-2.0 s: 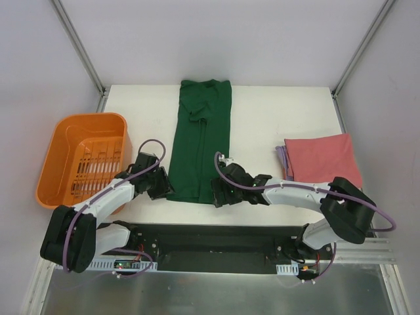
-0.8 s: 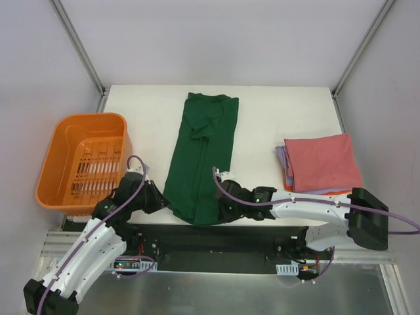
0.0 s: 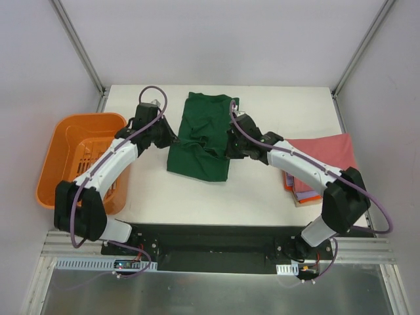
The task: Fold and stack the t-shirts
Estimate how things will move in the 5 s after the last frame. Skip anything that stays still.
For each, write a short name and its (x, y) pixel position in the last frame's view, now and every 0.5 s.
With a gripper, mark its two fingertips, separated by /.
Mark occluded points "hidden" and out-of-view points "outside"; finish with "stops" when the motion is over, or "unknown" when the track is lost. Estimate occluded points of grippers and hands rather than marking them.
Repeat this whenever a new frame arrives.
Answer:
dark green t-shirt: (204, 137) (204, 136) (204, 136) (205, 135) (208, 132) (208, 132) (208, 132) (209, 131) (208, 132) (205, 153) (195, 175)
robot's left gripper: (179, 139)/(179, 139) (185, 132)/(185, 132) (177, 133)/(193, 124) (164, 160)/(181, 151) (161, 170)/(179, 161) (170, 165)/(181, 158) (177, 164)/(179, 162) (179, 162)/(179, 162) (178, 162)/(178, 162) (167, 170)/(167, 170) (150, 170)/(150, 170)
robot's right gripper: (226, 154)/(226, 154) (227, 147)/(227, 147) (224, 141)/(238, 142) (195, 155)/(212, 152) (197, 140)/(213, 137) (210, 168)/(222, 154) (214, 176)/(224, 162) (219, 181)/(226, 167) (224, 171)/(226, 168) (215, 194)/(215, 194) (195, 217)/(195, 217)

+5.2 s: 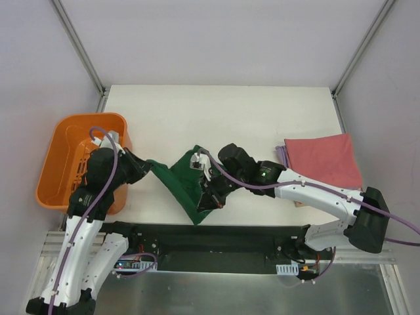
dark green t-shirt: (190, 183) (198, 177) (202, 172) (203, 172) (205, 173) (212, 177) (211, 182) (210, 183) (210, 183) (224, 179) (254, 168)
robot's left gripper: (151, 163)/(151, 163) (175, 139)/(175, 139) (192, 135)/(192, 135) (186, 136)/(204, 128) (204, 139)/(220, 132) (195, 150)/(212, 142) (177, 156)/(196, 146) (160, 165)/(179, 156) (159, 173)/(178, 164) (158, 174)/(177, 164) (148, 176)/(168, 167)
robot's right gripper: (197, 210)/(197, 210) (221, 180)/(221, 180) (235, 171)/(235, 171) (228, 169)/(246, 165) (212, 179)/(229, 174) (223, 169)/(241, 167) (238, 147)/(260, 144) (231, 170)/(251, 166) (224, 176)/(243, 173) (231, 176)/(231, 176) (272, 157)/(273, 157)

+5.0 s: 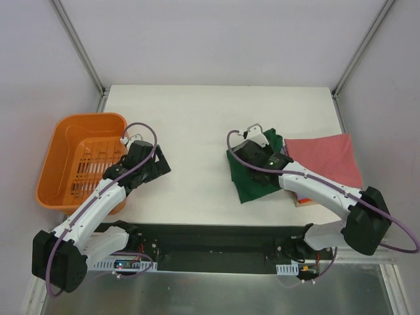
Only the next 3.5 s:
dark green t-shirt: (256, 167) (285, 153) (301, 149) (310, 156) (315, 161) (319, 162) (323, 162) (327, 163)
robot's right gripper: (275, 156)/(275, 156) (304, 145)/(304, 145) (322, 132)/(322, 132) (332, 143)/(332, 143) (334, 147)/(350, 147) (337, 133)/(363, 141) (270, 160)/(285, 160) (244, 188)/(258, 184)

